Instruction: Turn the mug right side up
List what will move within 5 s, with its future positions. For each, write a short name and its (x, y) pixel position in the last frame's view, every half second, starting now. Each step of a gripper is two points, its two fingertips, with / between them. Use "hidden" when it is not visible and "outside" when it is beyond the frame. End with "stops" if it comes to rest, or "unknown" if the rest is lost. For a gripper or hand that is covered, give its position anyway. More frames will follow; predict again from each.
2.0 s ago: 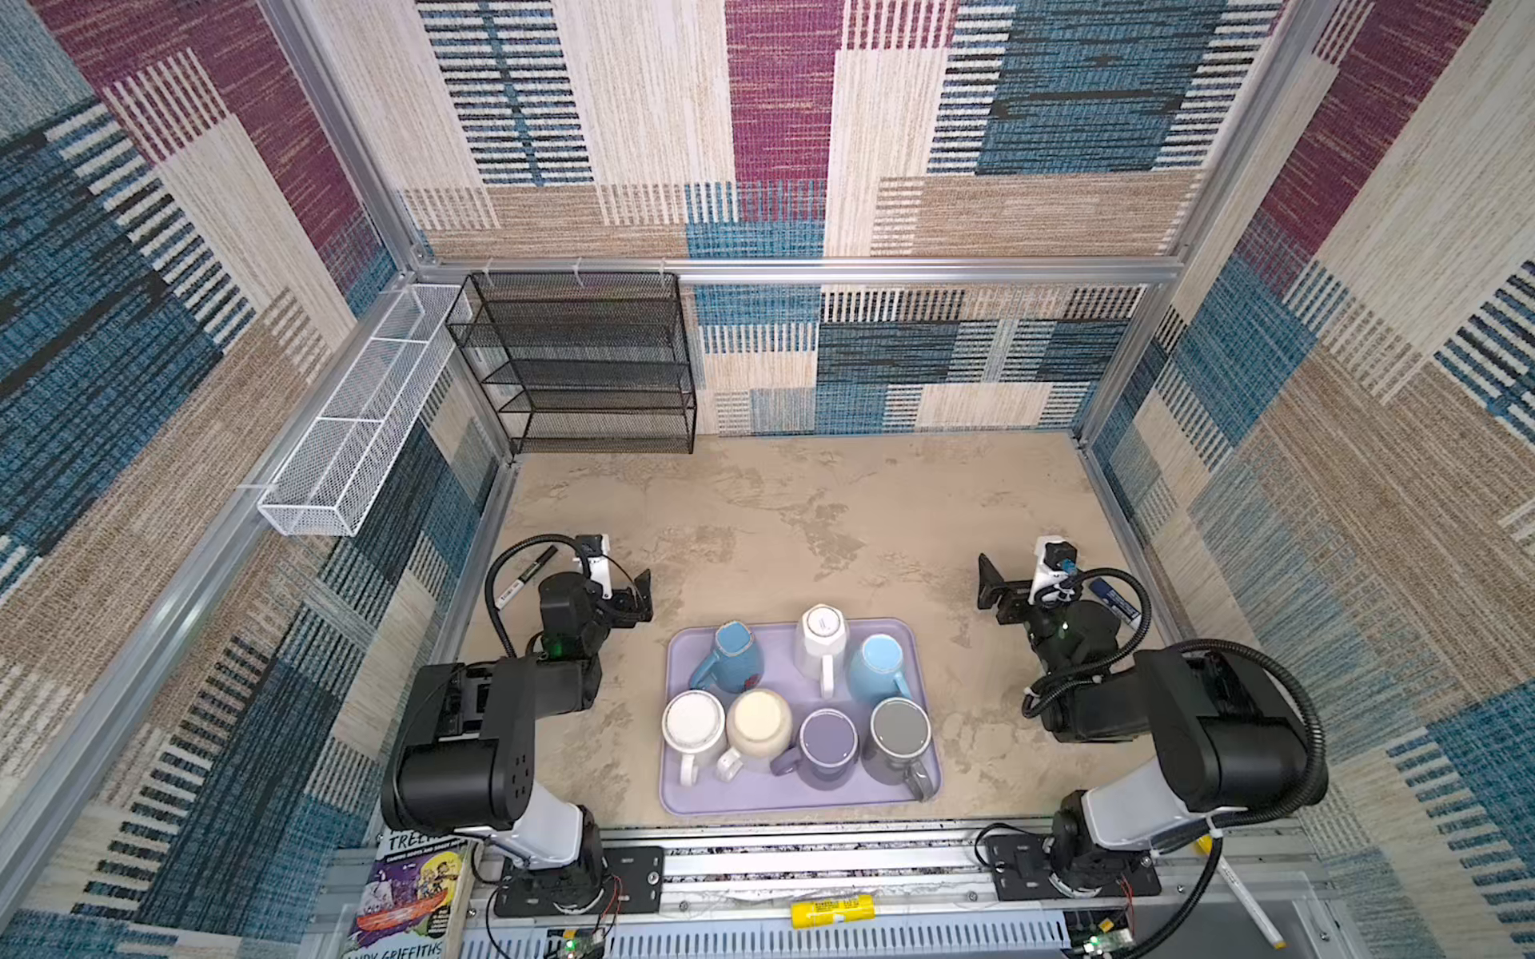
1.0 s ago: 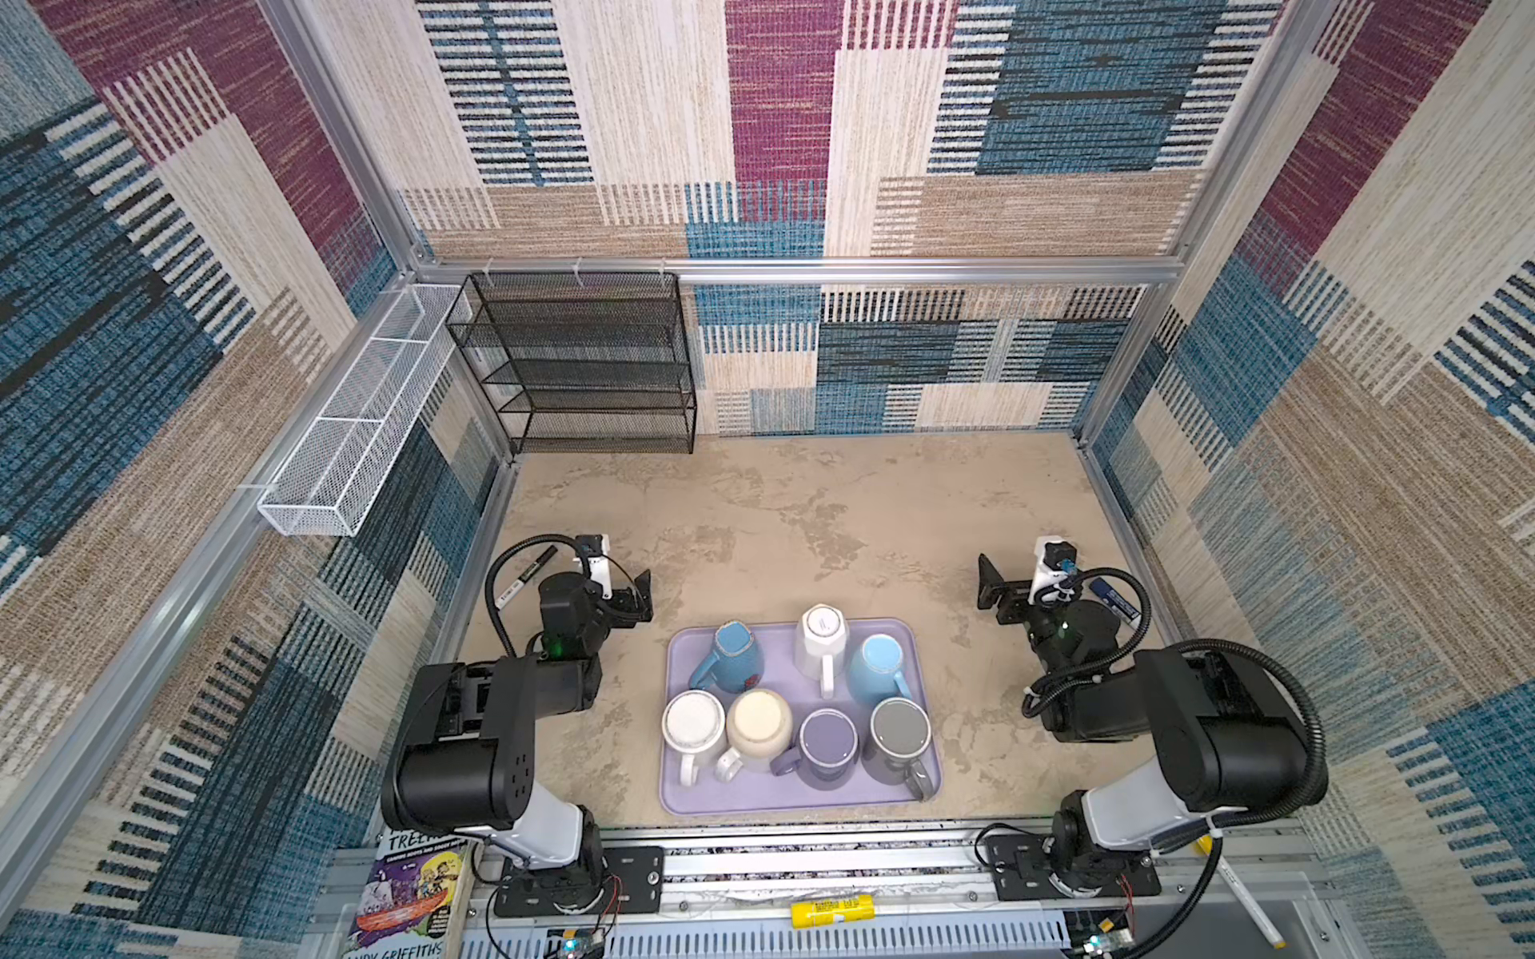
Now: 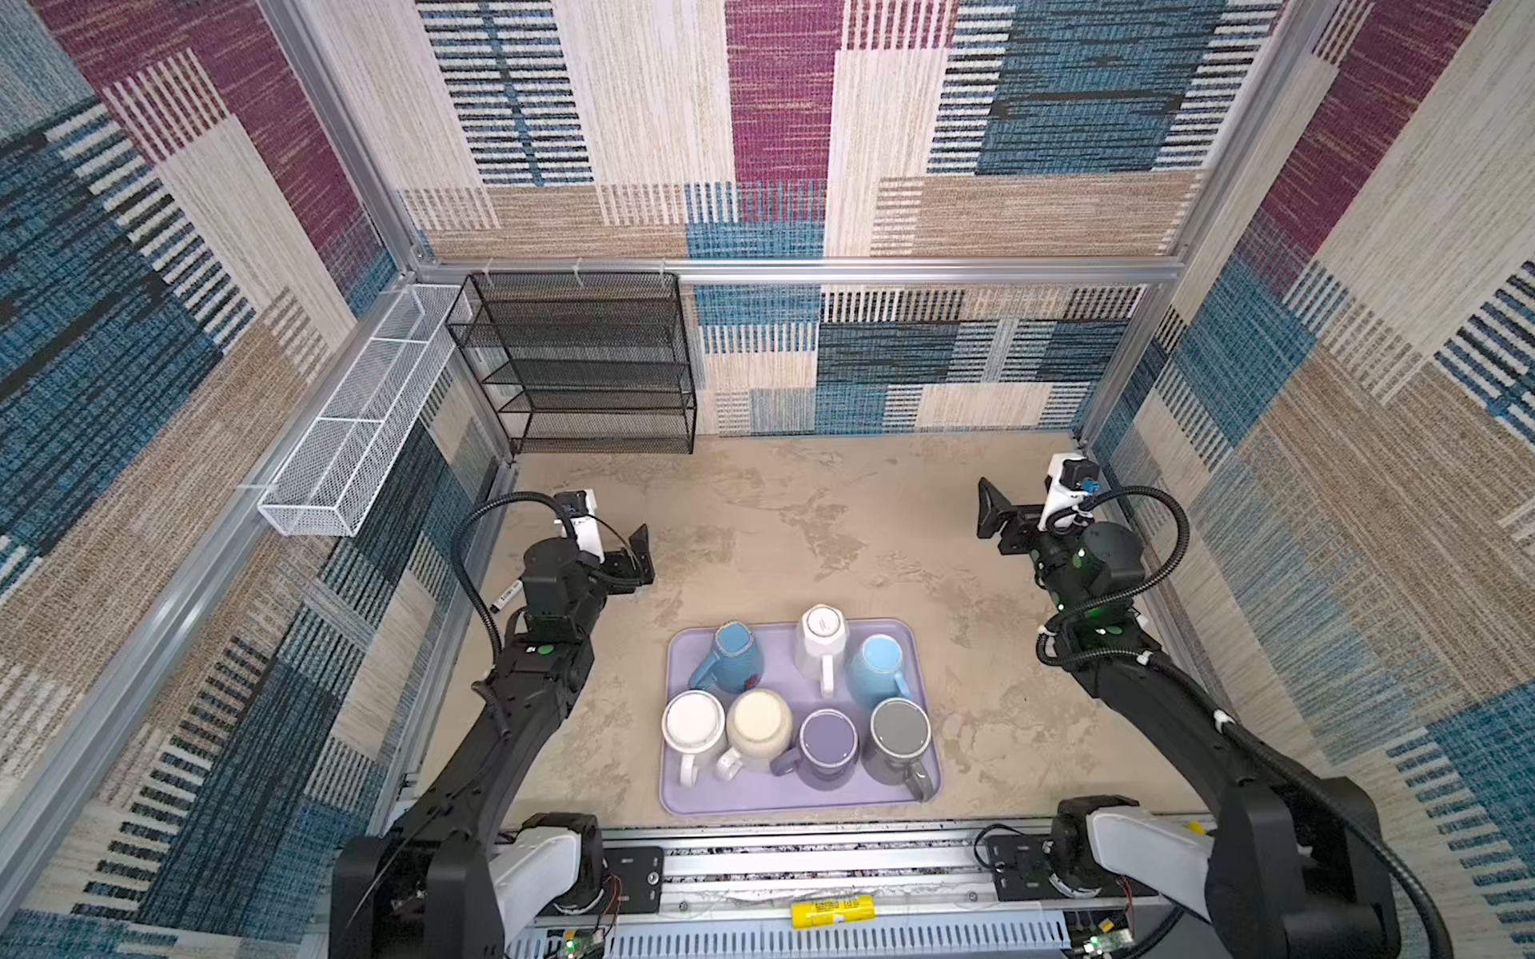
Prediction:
robot's left gripper: (582, 534)/(646, 530) (639, 595)/(699, 591) (660, 625)/(723, 637) (680, 649)/(735, 676) (690, 647)/(735, 673) (712, 655)/(740, 671) (726, 661)/(743, 671) (726, 664)/(737, 671) (730, 664)/(734, 667) (727, 658)/(733, 661) (725, 649)/(731, 652)
robot's right gripper: (981, 482)/(1043, 480) (945, 524)/(1000, 518) stops

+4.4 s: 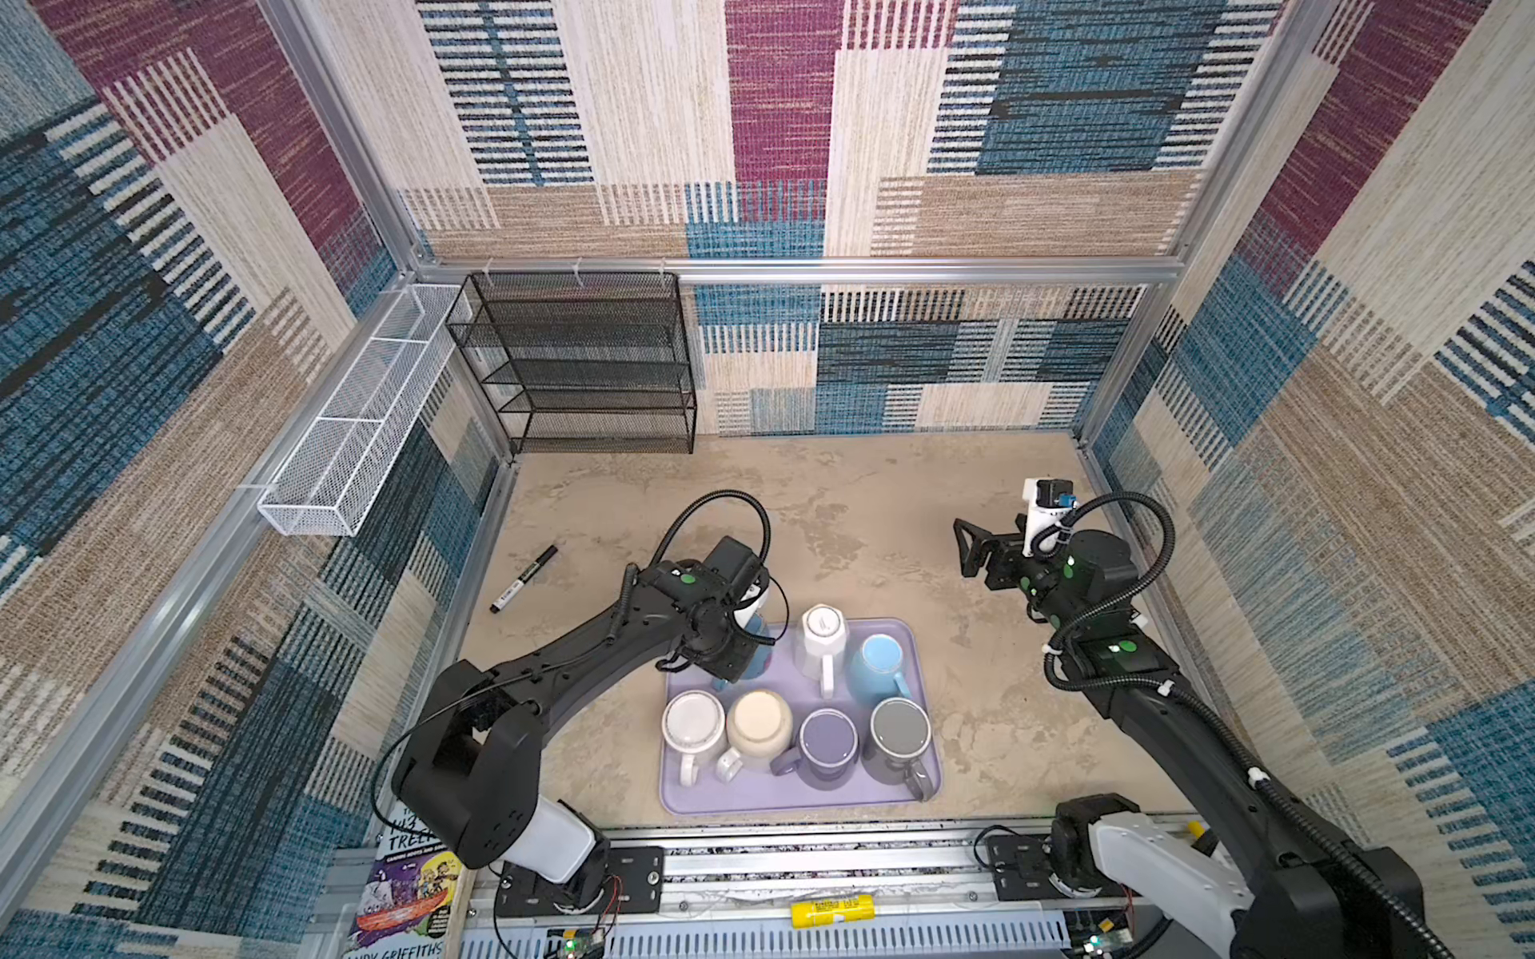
blue floral mug: (744, 650) (738, 632) (732, 615) (737, 587) (758, 543) (778, 512) (793, 524) (802, 527) stops
robot's left gripper: (727, 660)/(733, 663) (726, 650)/(732, 654) (720, 639)/(727, 643) (711, 618)/(717, 620) (737, 575)/(743, 578) (763, 541)/(768, 545) (778, 557)/(782, 562) (784, 563)/(787, 569) stops
robot's right gripper: (956, 523)/(1014, 519) (954, 525)/(1012, 521) (954, 525)/(1012, 521) (937, 525)/(987, 519) (892, 544)/(922, 530) (852, 556)/(869, 534) (825, 571)/(831, 545) (823, 579)/(823, 548) (818, 585)/(813, 551) (808, 585)/(803, 564) (805, 576)/(804, 569)

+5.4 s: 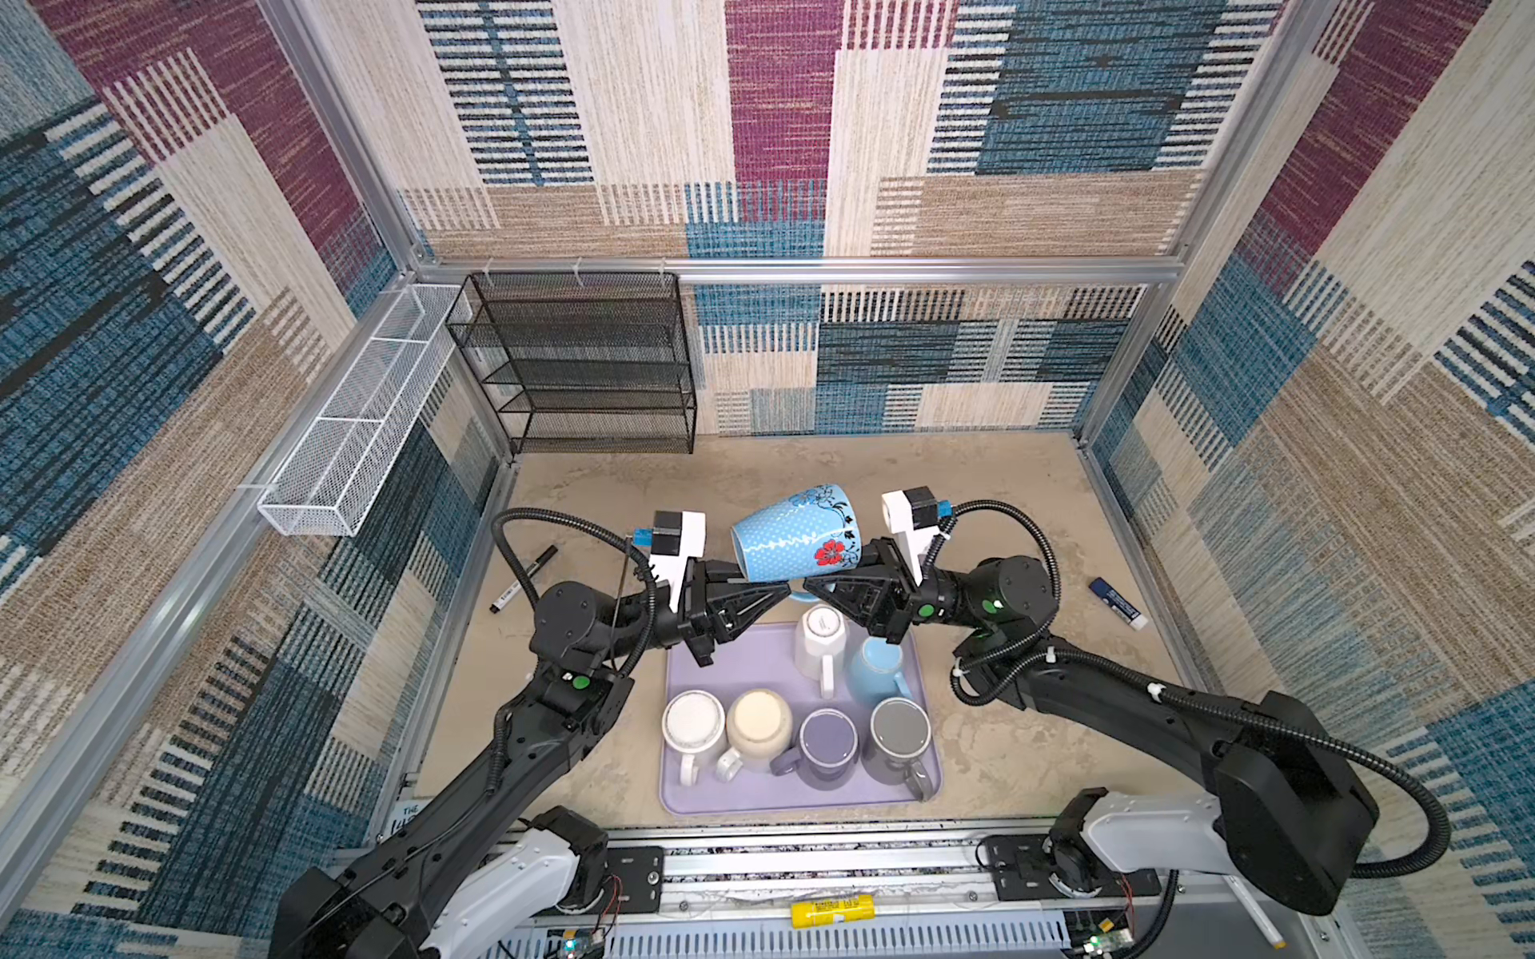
blue floral mug: (799, 537) (799, 534) (799, 528) (793, 514) (805, 478) (867, 428) (938, 409) (990, 414) (1012, 430) (1011, 453) (1004, 471)
robot's left gripper: (786, 579)/(787, 586) (787, 577)/(789, 587) (784, 562)/(793, 602) (778, 555)/(793, 589) (766, 543)/(789, 562) (746, 540)/(774, 554) (733, 548)/(761, 558) (724, 558)/(754, 568) stops
robot's right gripper: (805, 579)/(803, 571) (806, 578)/(804, 570) (807, 571)/(805, 563) (804, 554)/(805, 547) (806, 522)/(809, 516) (874, 458)/(880, 456) (940, 442)/(949, 441) (992, 446)/(1001, 446) (1013, 449)/(1021, 448) (1014, 470)/(1023, 469) (1007, 489)/(1016, 489)

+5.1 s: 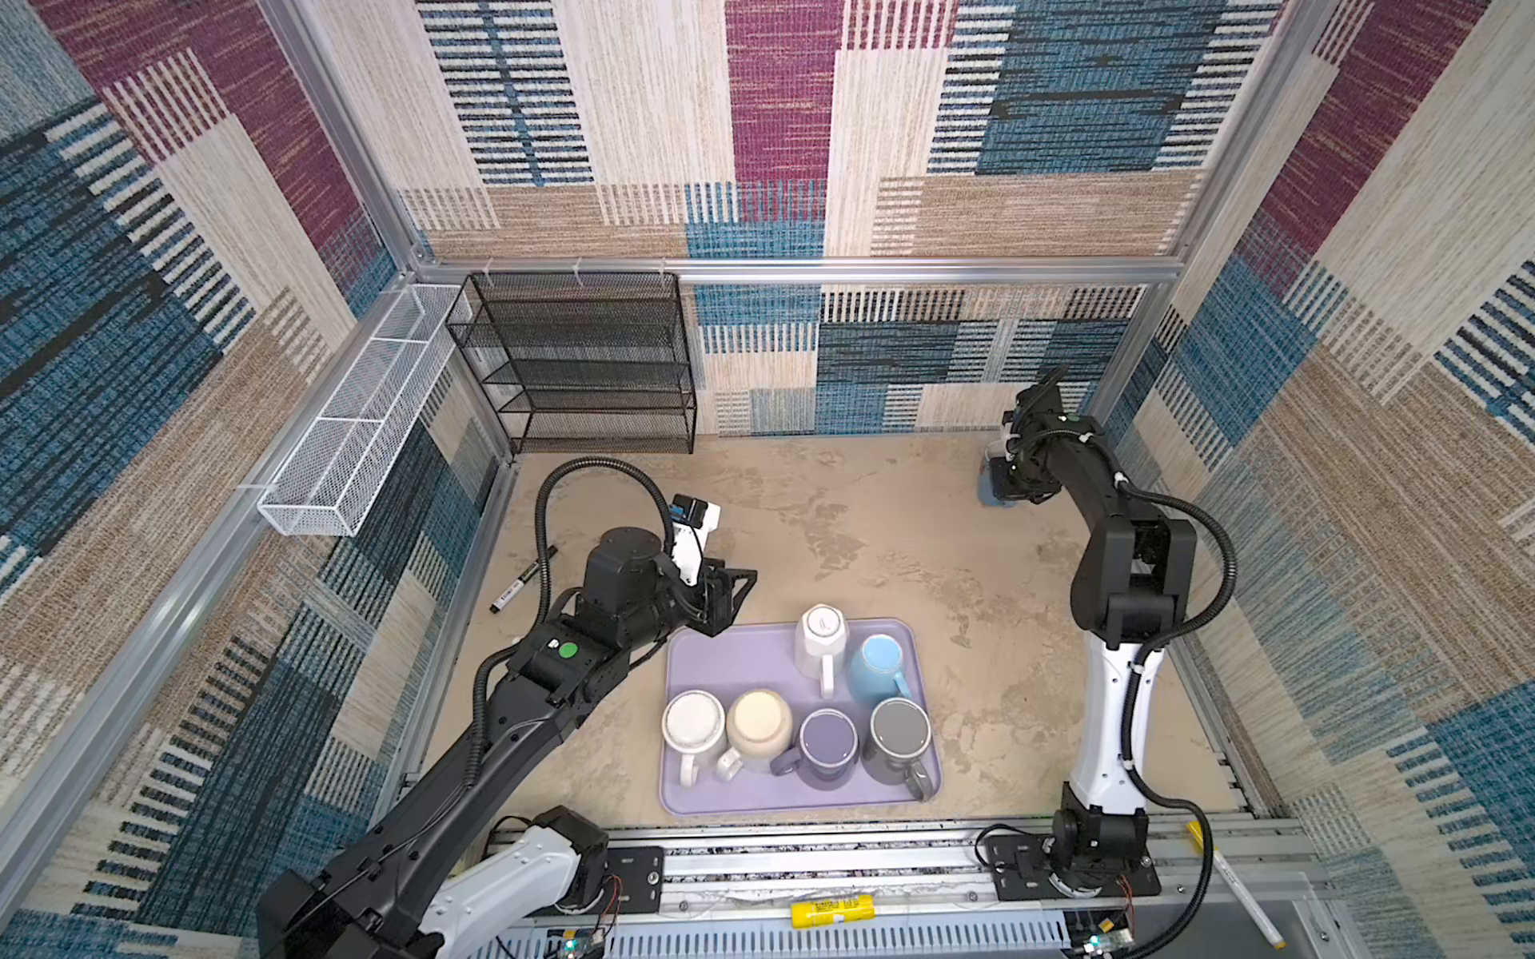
robot's left gripper: (727, 566)/(756, 576) (729, 564)/(759, 575) (731, 560)/(761, 571) (733, 559)/(763, 569) (736, 560)/(766, 571) (750, 567)/(779, 577) (774, 590)/(804, 600) (797, 637)/(829, 651) (811, 653)/(844, 667) (803, 659)/(834, 671) (789, 661)/(819, 672)
robot's right gripper: (1007, 493)/(1015, 492) (1007, 495)/(1015, 494) (1006, 495)/(1015, 495) (999, 495)/(1024, 493) (1002, 475)/(1037, 473) (971, 437)/(1006, 433) (912, 463)/(942, 456) (891, 486)/(920, 478) (888, 488)/(917, 480) stops

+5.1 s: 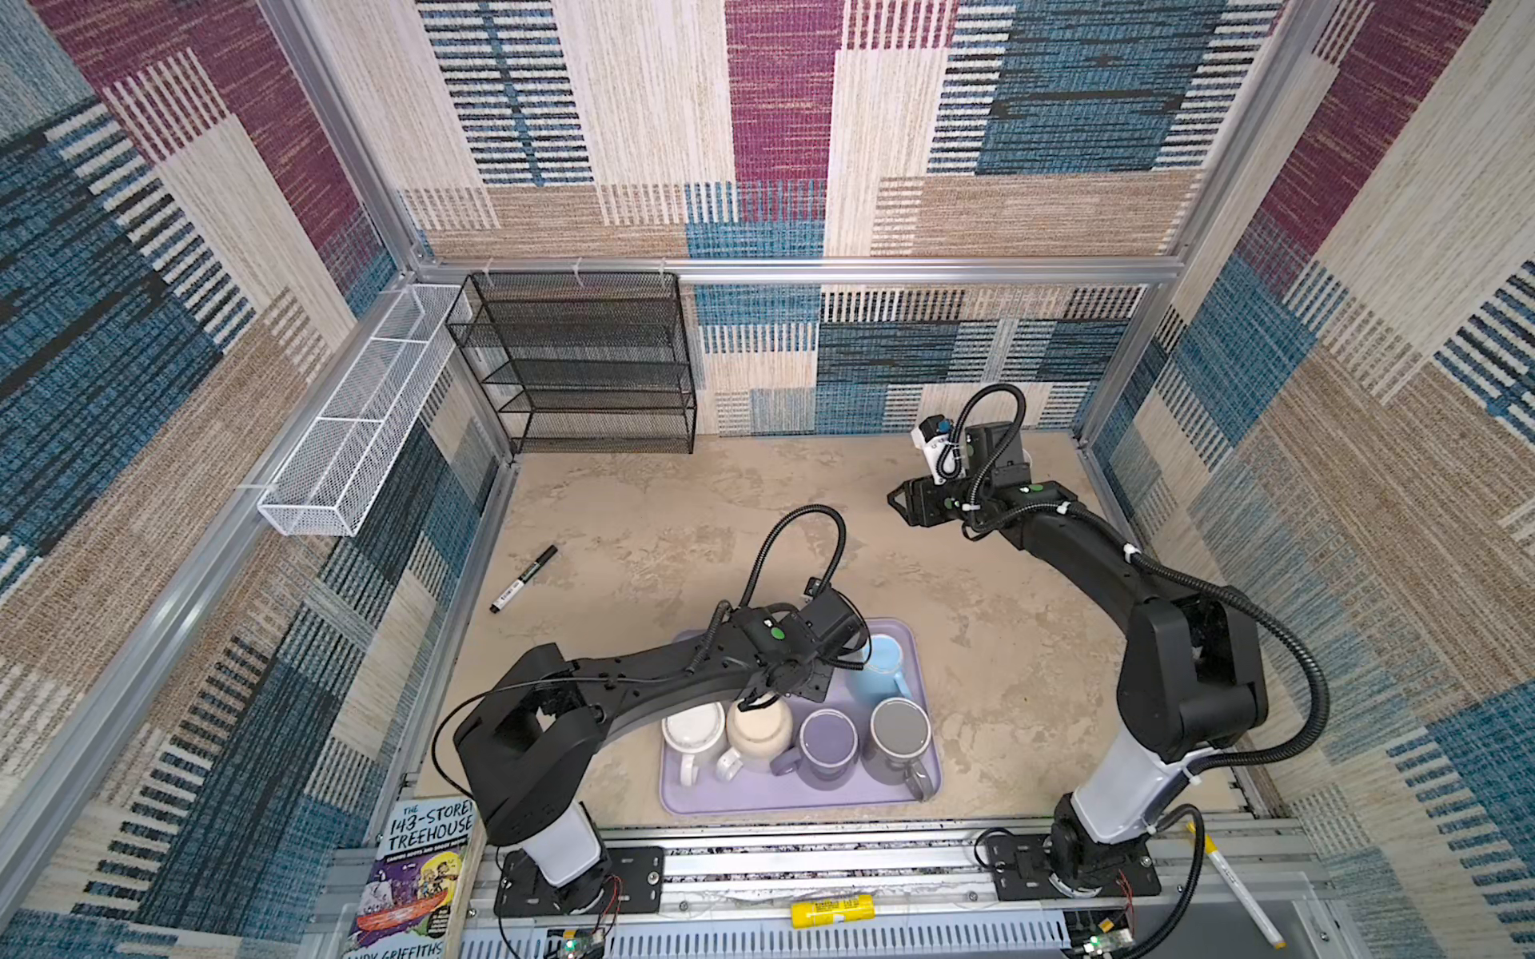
white mug with small lettering: hidden hidden hidden hidden hidden hidden hidden hidden (782, 616) (767, 587) (758, 554)
robot's left gripper: (786, 660)/(815, 671) (793, 657)/(817, 665) (795, 662)/(813, 668) (796, 664)/(811, 670) (798, 666)/(808, 670) (800, 665)/(809, 669) (793, 659)/(802, 663) (787, 647)/(796, 651) (767, 635)/(776, 638) (751, 618)/(759, 620) (746, 584)/(755, 585)
robot's right gripper: (888, 499)/(918, 491) (889, 509)/(918, 502) (889, 509)/(918, 501) (889, 509)/(918, 501) (889, 509)/(918, 501) (889, 509)/(918, 501) (889, 508)/(918, 500) (890, 509)/(918, 501) (886, 520)/(914, 512) (872, 541)/(897, 535) (852, 543)/(873, 537)

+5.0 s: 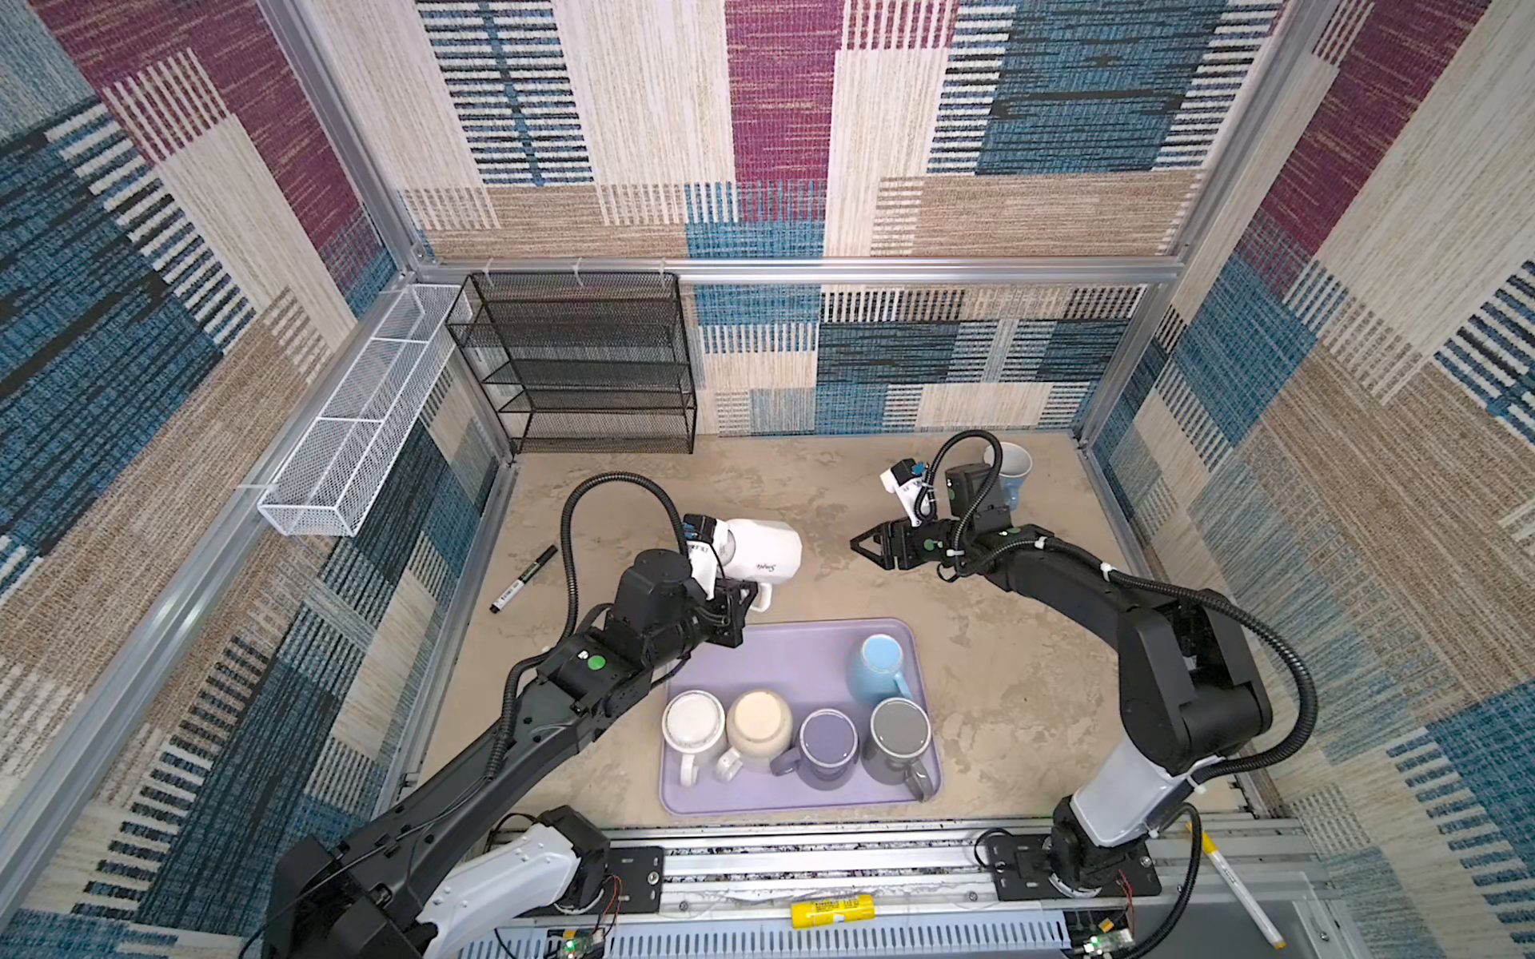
white mug with small lettering: (758, 554) (758, 520) (758, 504) (767, 505) (772, 511) (776, 515) (777, 520) (774, 517) (771, 515) (765, 510) (764, 502)
robot's left gripper: (746, 584)/(755, 585) (756, 541)/(763, 543) (757, 540)/(764, 543) (767, 538)/(773, 543) (775, 544)/(780, 550) (783, 546)/(787, 553) (783, 550)/(787, 557) (784, 551)/(788, 559) (782, 549)/(786, 556) (774, 539)/(787, 554) (765, 535)/(787, 557)
robot's right gripper: (852, 543)/(873, 537) (840, 550)/(856, 543) (827, 554)/(835, 539) (816, 556)/(816, 528) (804, 566)/(798, 540) (797, 567)/(792, 550) (799, 557)/(795, 547) (798, 555)/(795, 547) (796, 552)/(793, 544) stops

